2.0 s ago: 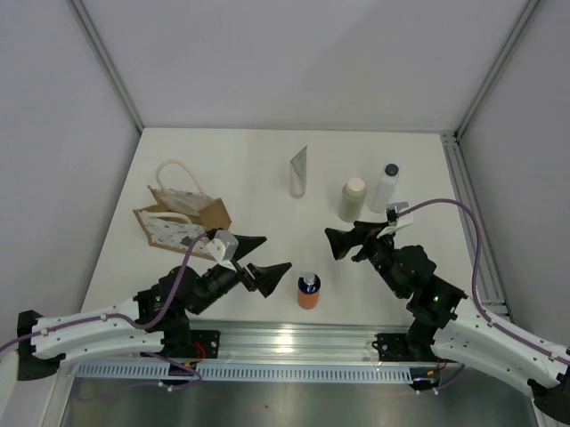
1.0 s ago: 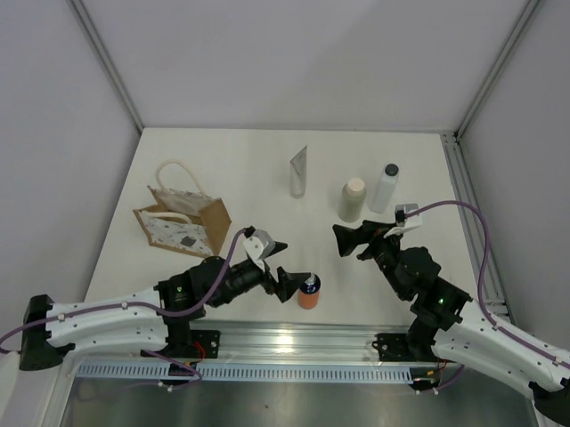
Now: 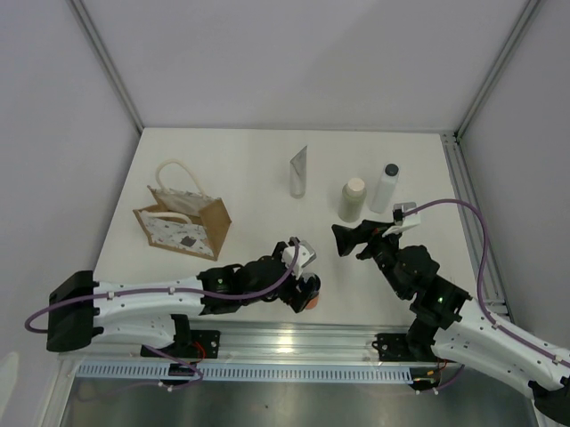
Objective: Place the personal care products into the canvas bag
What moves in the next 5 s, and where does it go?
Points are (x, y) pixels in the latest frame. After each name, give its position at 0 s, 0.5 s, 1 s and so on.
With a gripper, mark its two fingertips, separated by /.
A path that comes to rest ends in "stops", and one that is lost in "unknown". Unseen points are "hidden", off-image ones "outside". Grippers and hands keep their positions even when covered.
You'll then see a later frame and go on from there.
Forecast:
orange pump bottle with blue top: (308, 292) (308, 292) (307, 289) hidden hidden (189, 179) (181, 192) (182, 199) (189, 202) (194, 208) (199, 214)
robot's left gripper: (298, 268)/(317, 293) (303, 271)/(321, 293) (306, 273)/(319, 288) (284, 261)/(300, 273) (262, 229)/(282, 235) (197, 166)/(220, 161) (155, 179)/(175, 171) (163, 181)/(183, 175) (173, 184)/(193, 179) (183, 198)/(201, 194) (186, 202)/(205, 198)

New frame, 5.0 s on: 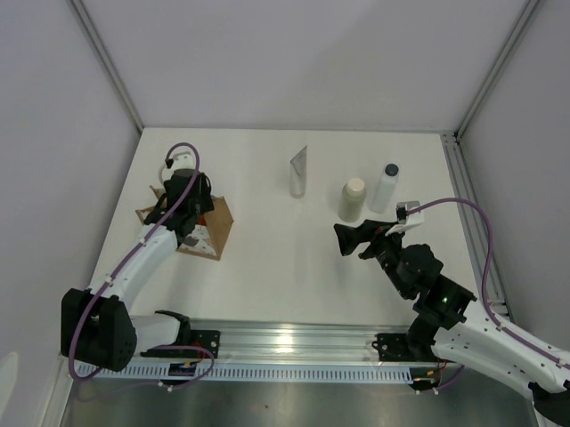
silver squeeze tube: (298, 173) (298, 173) (298, 173) (298, 173) (298, 173) (298, 173) (298, 173) (298, 173) (297, 174) (283, 184) (248, 189)
robot's left gripper: (186, 202)/(204, 198) (185, 200)/(208, 194) (181, 189)/(211, 182) (200, 159)/(231, 158) (253, 166)/(283, 171) (274, 150)/(302, 156) (286, 151)/(307, 156) (292, 157)/(305, 161) (301, 161)/(301, 161) (285, 166)/(285, 166) (247, 170)/(248, 170)

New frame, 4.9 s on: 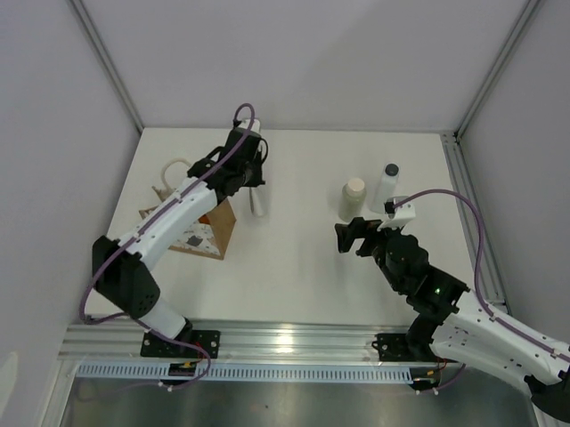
silver squeeze tube: (256, 190) (202, 183) (181, 181) (171, 189) (170, 199) (172, 204) (176, 205) (177, 204) (177, 202) hidden hidden
robot's left gripper: (257, 175)/(257, 175) (193, 159)/(194, 158) (164, 153)/(165, 152) (151, 160)/(152, 160) (158, 173)/(158, 172) (163, 181)/(163, 181) (166, 186)/(166, 186) (165, 184)/(174, 179) (156, 177)/(185, 161) (205, 157)/(236, 153) (289, 178)/(317, 187)
robot's right gripper: (337, 224)/(368, 221) (338, 224)/(368, 221) (337, 224)/(368, 222) (338, 224)/(369, 221) (338, 225)/(368, 222) (338, 225)/(368, 222) (338, 225)/(368, 222) (337, 225)/(367, 222) (337, 225)/(367, 222) (342, 223)/(372, 221) (354, 218)/(384, 218)

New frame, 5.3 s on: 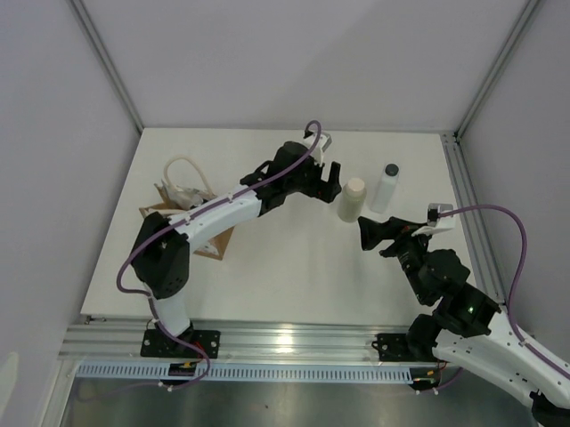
pale green bottle with cream cap: (352, 200) (352, 200) (352, 200) (352, 200) (347, 201) (332, 208) (311, 217) (292, 225) (291, 224) (291, 222) (285, 222)
robot's left gripper: (315, 178)/(341, 190) (342, 174)/(366, 189) (345, 179)/(367, 195) (346, 185)/(367, 201) (347, 187)/(362, 200) (301, 207)/(321, 217) (282, 214)/(303, 221) (280, 212)/(303, 220) (276, 215)/(300, 222) (275, 212)/(300, 219) (279, 212)/(300, 217)

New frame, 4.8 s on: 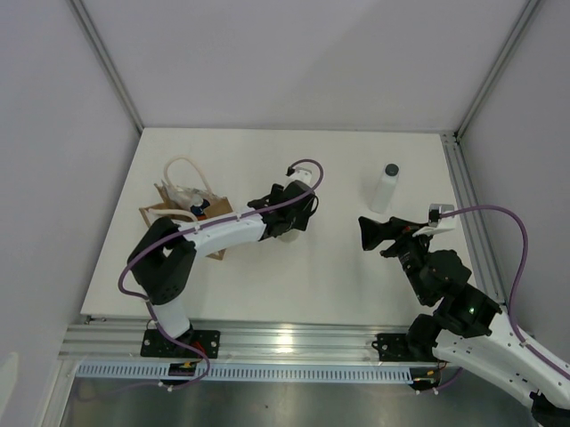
pale green bottle with cream cap: (290, 222) (274, 221) (221, 187) (191, 193) (182, 196) (180, 195) (176, 197) (170, 196) (172, 196) (174, 203) (178, 213)
robot's left gripper: (279, 211)/(300, 217) (262, 212)/(285, 218) (205, 173)/(232, 171) (169, 182)/(196, 176) (160, 184)/(187, 178) (158, 180)/(185, 174) (154, 185)/(181, 179) (146, 188)/(173, 182) (148, 183)/(174, 176) (153, 187)/(178, 182) (154, 197)/(179, 193)

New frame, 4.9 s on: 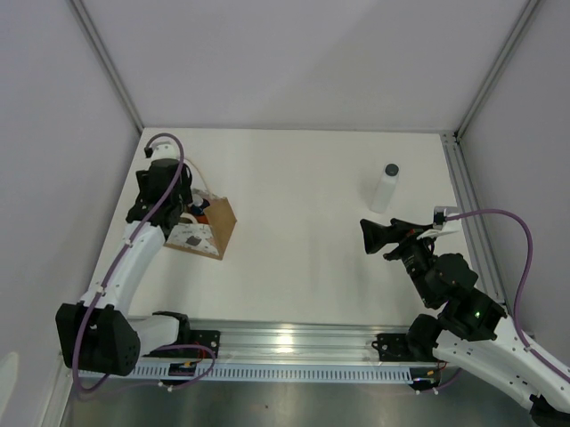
clear bottle with dark cap: (385, 189) (385, 189) (385, 189) (385, 189) (385, 189) (385, 188) (380, 188) (345, 198) (294, 237) (289, 241) (289, 241)
robot's left gripper: (153, 195)/(178, 190) (153, 190)/(167, 188) (146, 176)/(175, 167) (240, 215)/(271, 223) (260, 253)/(285, 265) (241, 243)/(265, 253) (238, 242)/(264, 250) (225, 240)/(253, 243) (216, 237)/(244, 239) (226, 242)/(256, 246) (250, 238)/(283, 238)
robot's right gripper: (363, 219)/(391, 219) (363, 219)/(391, 219) (361, 220)/(390, 219) (357, 217)/(388, 217) (366, 171)/(399, 178) (376, 171)/(406, 177) (381, 168)/(396, 170) (341, 181)/(356, 179) (279, 224)/(291, 215) (282, 223)/(307, 206) (349, 212)/(380, 206)

